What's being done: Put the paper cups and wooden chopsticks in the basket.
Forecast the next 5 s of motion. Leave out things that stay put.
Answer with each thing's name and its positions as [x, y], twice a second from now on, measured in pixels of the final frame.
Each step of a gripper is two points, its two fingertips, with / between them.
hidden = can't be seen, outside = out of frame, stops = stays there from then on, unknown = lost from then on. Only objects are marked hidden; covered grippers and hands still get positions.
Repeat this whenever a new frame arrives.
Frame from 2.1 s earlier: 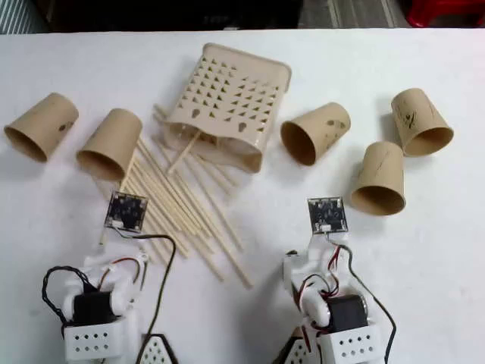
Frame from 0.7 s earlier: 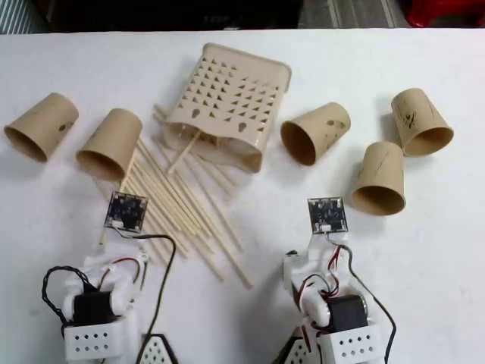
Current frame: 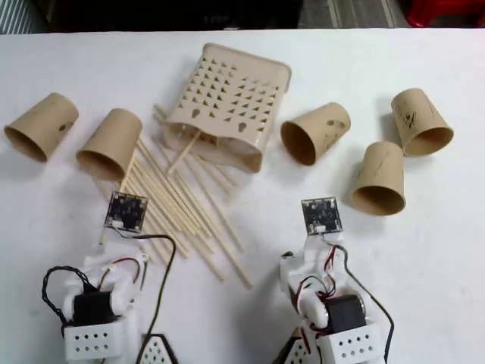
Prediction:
beige perforated plastic basket: [227, 108] [227, 108] [227, 108] [227, 108] [227, 108] [224, 104] [213, 118] [200, 144] [201, 154] [216, 142] [234, 124]
wooden chopstick: [197, 135] [197, 135] [197, 135] [197, 135] [197, 135] [192, 127] [181, 133] [168, 154] [167, 159] [185, 133] [207, 100]
right gripper: [292, 253]/[302, 251] [288, 220]/[308, 210] [274, 181]/[312, 157] [257, 150]/[305, 118] [246, 138]/[281, 109] [251, 132]/[267, 118] [250, 141]/[259, 136] [240, 159]/[249, 153] [245, 165]/[254, 159] [261, 150]/[270, 144] [277, 129]/[289, 124]

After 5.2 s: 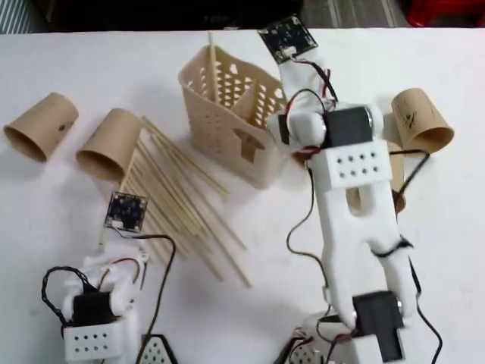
brown paper cup: [321, 134] [321, 134] [318, 135] [317, 135] [341, 127] [345, 116] [315, 98] [277, 78] [264, 90] [265, 103] [265, 105]
left gripper: [120, 256]/[127, 258] [120, 256]/[127, 258] [120, 256]/[127, 258] [120, 256]/[127, 258] [120, 256]/[127, 258] [120, 256]/[127, 258] [120, 256]/[127, 258] [120, 256]/[127, 258] [120, 256]/[127, 258] [96, 248]/[105, 249] [55, 216]/[84, 222]
right gripper: [284, 121]/[296, 116] [314, 139]/[339, 130] [317, 145]/[347, 134] [320, 143]/[343, 135] [358, 126]/[368, 124] [365, 112]/[377, 109] [339, 89]/[352, 86] [304, 63]/[318, 60] [288, 73]/[301, 70] [300, 114]/[319, 109] [309, 172]/[333, 166]

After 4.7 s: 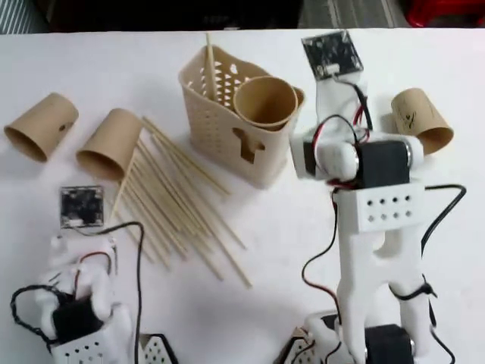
brown paper cup: [110, 145] [110, 145] [110, 145] [112, 145] [125, 145] [137, 145] [144, 145] [147, 143] [155, 139] [148, 135] [136, 148]
wooden chopstick: [120, 193] [120, 193] [116, 202] [115, 208] [121, 201] [128, 193] [131, 189] [132, 188] [124, 198] [121, 202] [120, 202]
left gripper: [80, 242]/[91, 243] [39, 199]/[79, 209] [59, 166]/[91, 185] [77, 139]/[102, 166] [84, 139]/[110, 162] [91, 139]/[118, 159] [99, 138]/[126, 156] [108, 134]/[133, 154] [127, 137]/[144, 152] [127, 141]/[134, 147] [113, 155]/[121, 161]
right gripper: [309, 135]/[332, 129] [309, 197]/[333, 191] [310, 198]/[333, 192] [310, 199]/[333, 193] [310, 199]/[333, 193] [310, 199]/[333, 193] [310, 199]/[333, 193] [310, 199]/[333, 193] [310, 199]/[333, 193] [311, 199]/[335, 193] [315, 198]/[339, 193]

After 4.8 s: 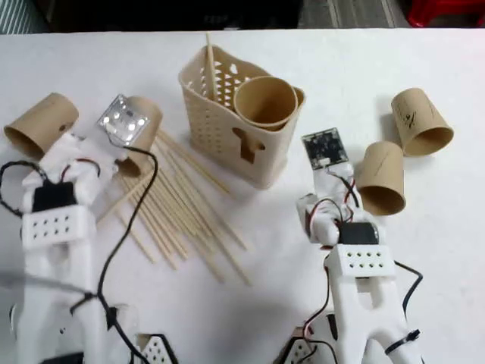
brown paper cup: [136, 136] [136, 165] [139, 184] [148, 201] [170, 211] [166, 209] [165, 212] [170, 217] [176, 219] [182, 207] [191, 189]
left gripper: [114, 144]/[121, 150] [112, 172]/[120, 178] [116, 189]/[123, 195] [123, 205]/[131, 211] [135, 210]/[147, 219] [108, 202]/[135, 221] [97, 201]/[126, 224] [101, 202]/[130, 234] [132, 201]/[157, 239] [152, 199]/[168, 222] [168, 192]/[176, 199]

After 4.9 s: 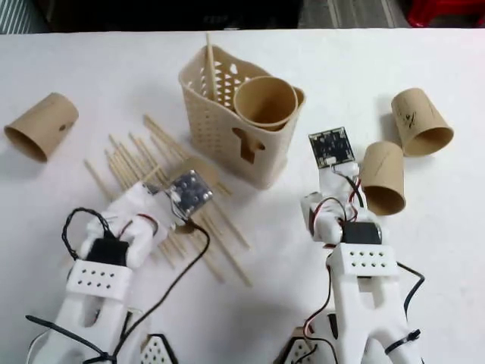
brown paper cup: [188, 195] [204, 166] [220, 137] [239, 114] [257, 111] [267, 102] [274, 96] [265, 99] stops
left gripper: [166, 197]/[174, 205] [177, 170]/[185, 178] [187, 142]/[196, 151] [203, 117]/[212, 126] [236, 101]/[244, 109] [254, 82]/[263, 89] [254, 70]/[266, 78] [236, 62]/[253, 75] [182, 72]/[211, 88] [116, 119]/[154, 130] [88, 157]/[129, 166]
right gripper: [318, 197]/[342, 193] [318, 197]/[342, 193] [318, 197]/[342, 193] [318, 197]/[342, 193] [318, 197]/[342, 193] [318, 197]/[342, 193] [318, 197]/[342, 193] [318, 197]/[342, 193] [322, 206]/[350, 195] [359, 198]/[403, 172] [369, 199]/[412, 170]

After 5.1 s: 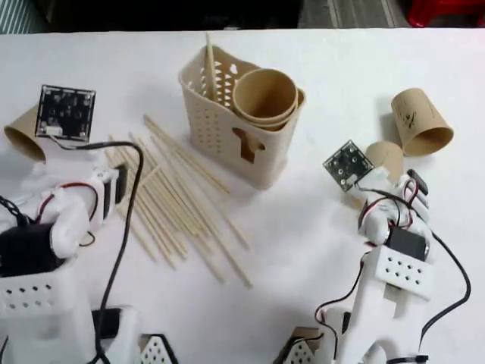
brown paper cup: [379, 179] [379, 179] [380, 174] [396, 143] [335, 113] [274, 82] [265, 86] [264, 93] stops
brown paper cup with black scribble: [421, 123] [421, 123] [421, 123] [421, 123] [421, 123] [421, 123] [421, 123] [421, 123] [421, 123] [415, 123] [404, 123]
left gripper: [85, 164]/[126, 172] [81, 180]/[120, 187] [91, 197]/[130, 205] [95, 201]/[133, 209] stops
right gripper: [370, 200]/[411, 171] [374, 193]/[415, 170] [393, 170]/[404, 168] [416, 140]/[428, 138] [360, 103]/[374, 100] [304, 67]/[320, 62] [292, 76]/[307, 72] [397, 116]/[436, 106] [414, 139]/[454, 125] [417, 143]/[448, 132] [412, 136]/[427, 130]

